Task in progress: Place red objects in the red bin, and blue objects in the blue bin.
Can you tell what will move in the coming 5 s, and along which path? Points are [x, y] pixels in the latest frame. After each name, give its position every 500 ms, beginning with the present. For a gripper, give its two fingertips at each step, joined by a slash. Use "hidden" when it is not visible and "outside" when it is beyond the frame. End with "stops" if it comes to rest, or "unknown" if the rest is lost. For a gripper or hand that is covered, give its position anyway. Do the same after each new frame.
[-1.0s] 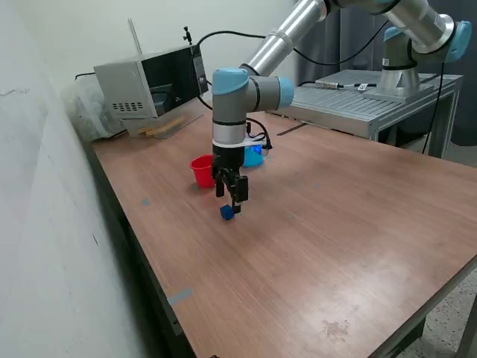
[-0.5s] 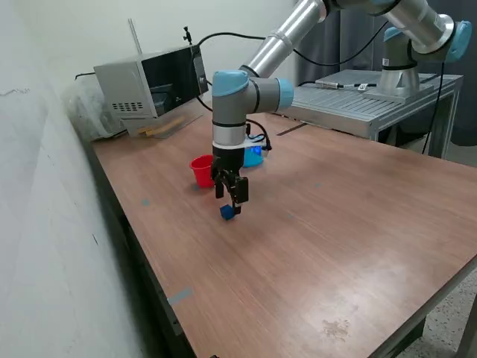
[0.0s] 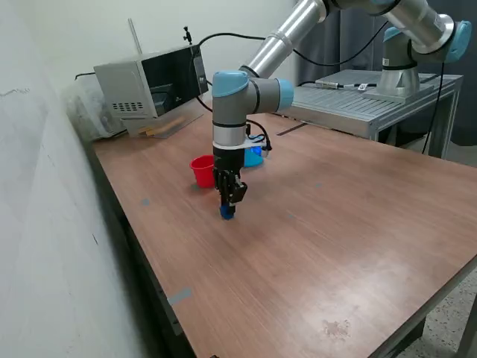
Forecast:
blue cube: [227, 213] [225, 203] [228, 170] [245, 112] [253, 101] [252, 112] [250, 120] [245, 121] stops
gripper: [229, 210]/[229, 210] [229, 210]/[229, 210] [229, 166]/[229, 166] [248, 107]/[248, 107] [254, 100]/[254, 100] [253, 111]/[253, 111] [251, 119]/[251, 119] [245, 121]/[245, 121] stops

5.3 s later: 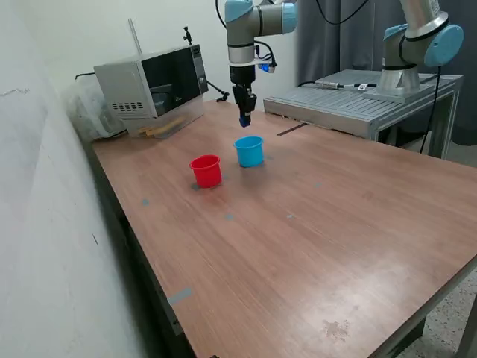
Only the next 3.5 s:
gripper: [246, 120]/[246, 120] [244, 116]/[250, 121] [242, 111]/[253, 120] [266, 63]/[283, 68] [307, 15]/[332, 16] [319, 9]/[345, 8] stops

